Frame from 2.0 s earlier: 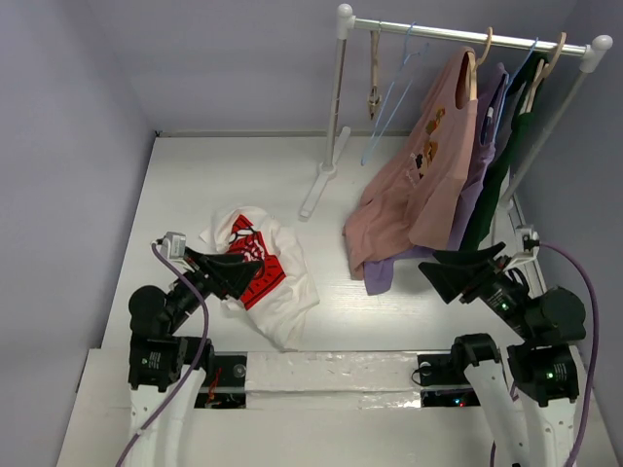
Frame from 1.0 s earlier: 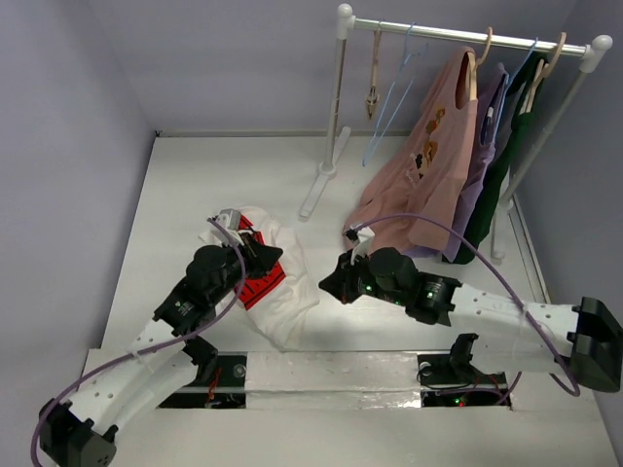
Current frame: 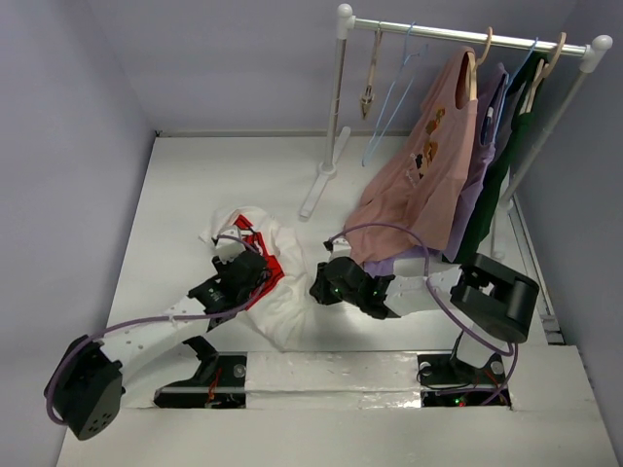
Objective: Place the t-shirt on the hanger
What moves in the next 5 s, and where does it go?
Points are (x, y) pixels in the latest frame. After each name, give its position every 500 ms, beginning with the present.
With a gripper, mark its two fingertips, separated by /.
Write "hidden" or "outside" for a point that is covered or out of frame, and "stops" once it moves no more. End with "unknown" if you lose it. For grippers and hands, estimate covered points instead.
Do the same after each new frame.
white t-shirt with red print: (263, 272) (264, 269) (267, 264) stops
robot's left gripper: (242, 270)/(258, 264) (246, 258)/(249, 257) (271, 248)/(276, 248) (296, 271)/(303, 272) (304, 263)/(313, 265) (305, 260)/(310, 261) (303, 255)/(310, 257) (304, 252)/(310, 253) (303, 244)/(307, 245) (308, 242)/(309, 243) (308, 241)/(309, 241)
robot's right gripper: (310, 290)/(312, 290) (297, 236)/(297, 236) (308, 232)/(308, 232) (316, 233)/(316, 233) (315, 233)/(315, 233) (316, 232)/(316, 232) (316, 234)/(316, 234) (317, 235)/(317, 235) (316, 236)/(316, 236) (315, 236)/(324, 233) (339, 211)/(339, 211)

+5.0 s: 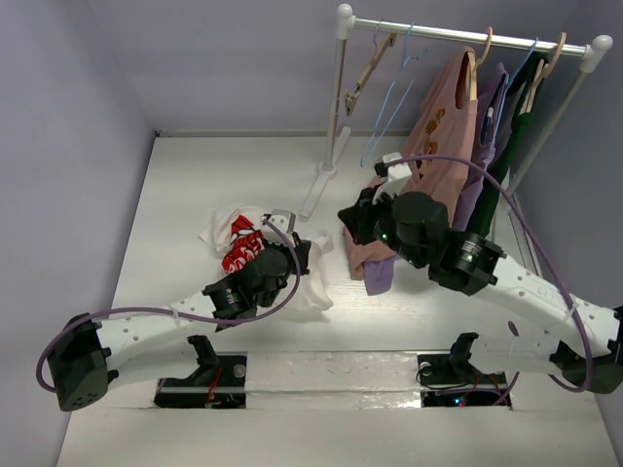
light blue wire hanger: (395, 94) (395, 94) (395, 94) (394, 92) (393, 88) (391, 87) (392, 91) (395, 93) (398, 94) (406, 99) (409, 129)
robot's right gripper: (339, 211)/(339, 211) (403, 99)/(421, 101) (380, 89)/(400, 91) (392, 97)/(405, 99) (389, 95)/(409, 98) (370, 93)/(392, 96) (370, 90)/(386, 92) (385, 89)/(391, 91) (392, 93)/(392, 93) (399, 93)/(399, 93) (404, 122)/(404, 122)

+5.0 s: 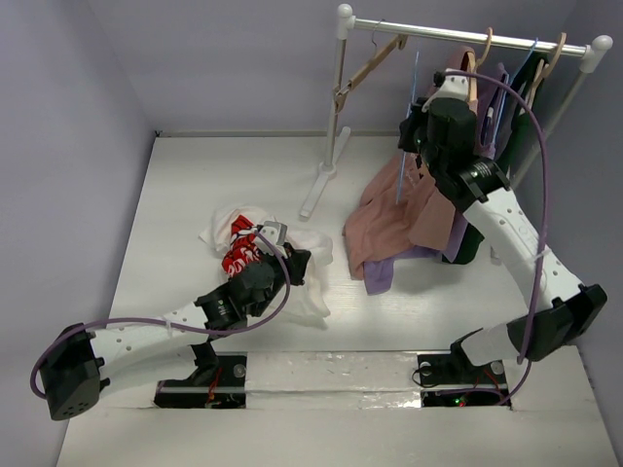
white t-shirt with red print: (269, 263) (269, 261) (270, 260) (269, 260) (268, 260) (267, 259) (266, 258) (264, 257) (261, 256) (259, 254) (258, 249)
light blue wire hanger: (409, 129) (376, 204) (365, 252) (360, 279) (350, 286) (330, 298) (321, 284) (312, 274) (303, 272) (300, 259) (288, 233)
robot's left gripper: (308, 250)/(309, 251) (302, 236)/(304, 236) (289, 218)/(290, 218) (294, 209)/(295, 209) (295, 208)/(296, 208) (288, 205)/(289, 205) (279, 199)/(280, 199) (272, 205)/(273, 205) (260, 204)/(261, 204) (259, 203)/(260, 203) (260, 213)/(261, 213)
robot's right gripper: (404, 123)/(404, 123) (377, 197)/(377, 197) (376, 255)/(376, 255) (365, 284)/(365, 284) (348, 287)/(348, 287) (322, 308)/(322, 308) (317, 306)/(317, 306) (318, 279)/(318, 279) (306, 277)/(306, 277) (300, 265)/(300, 265) (290, 230)/(290, 230)

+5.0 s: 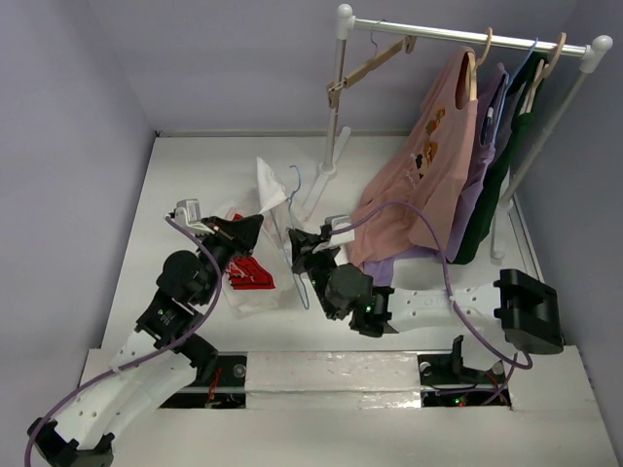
light blue wire hanger: (287, 231) (275, 224) (279, 226) (293, 231) (297, 233) (298, 233) (300, 232) (294, 228) (281, 228) (279, 226) (279, 223)
robot's left gripper: (260, 215)/(261, 214) (270, 225)/(272, 225) (263, 238)/(269, 237) (258, 215)/(270, 211) (270, 192)/(285, 183) (286, 189)/(294, 183) (293, 197)/(297, 193) (290, 197)/(291, 196) (275, 198)/(277, 197) stops
robot's right gripper: (290, 228)/(290, 228) (275, 224)/(275, 224) (287, 230)/(287, 230) (299, 236)/(299, 236) (300, 238)/(300, 238) (300, 238)/(300, 238) (298, 238)/(298, 238) (295, 240)/(295, 240) (302, 251)/(314, 243) (316, 272)/(330, 264) (312, 276)/(314, 273)

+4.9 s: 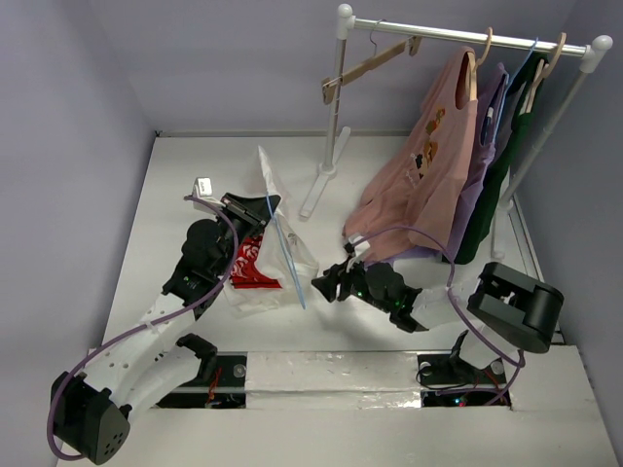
white t-shirt with red print: (260, 246) (256, 240) (253, 237) (254, 236) (256, 238) (252, 239) (250, 247) (253, 258) (255, 261) (257, 264) (259, 266)
light blue wire hanger: (279, 226) (277, 217) (273, 210) (272, 211) (273, 213) (269, 215) (266, 225) (268, 242) (269, 248) stops
robot's left gripper: (276, 196)/(277, 195) (274, 188)/(275, 187) (266, 178)/(267, 177) (266, 175)/(267, 174) (266, 176)/(266, 175) (263, 175)/(263, 174) (258, 194)/(259, 193) (267, 218)/(267, 217) (270, 228)/(271, 227) stops
robot's right gripper: (311, 280)/(321, 272) (305, 281)/(305, 281) (302, 296)/(302, 296) (299, 305)/(299, 305) (300, 305)/(300, 305) (290, 319)/(290, 319) (290, 324)/(290, 324) (290, 319)/(290, 319) (287, 326)/(298, 317) (276, 275)/(288, 269) (272, 271)/(279, 267)

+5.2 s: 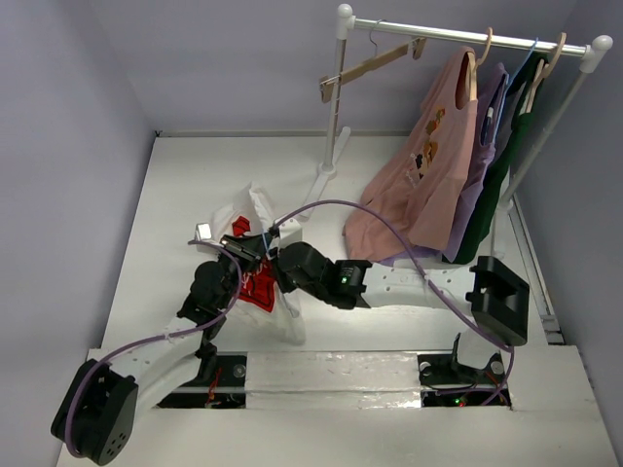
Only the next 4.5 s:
white t-shirt with red print: (259, 267) (267, 269) (269, 269) (270, 270) (271, 270) (271, 270) (271, 268) (271, 260) (285, 249) (301, 262)
light blue wire hanger: (272, 251) (282, 250) (289, 251) (291, 253) (292, 254) (294, 255) (297, 255) (308, 252) (331, 233) (338, 239)
robot's left gripper: (270, 233)/(271, 232) (259, 224)/(270, 213) (234, 207)/(243, 194) (242, 205)/(251, 189) (250, 190)/(254, 178) (252, 183)/(252, 182) (243, 177)/(243, 176) (232, 166)/(233, 165) (208, 112)/(209, 111) (213, 138)/(217, 133)
robot's right gripper: (273, 269)/(274, 269) (287, 267)/(287, 267) (295, 270)/(295, 270) (297, 273)/(297, 273) (298, 275)/(298, 275) (299, 276)/(299, 276) (304, 277)/(304, 277) (313, 280)/(313, 280) (342, 250)/(342, 250) (352, 254)/(352, 254)

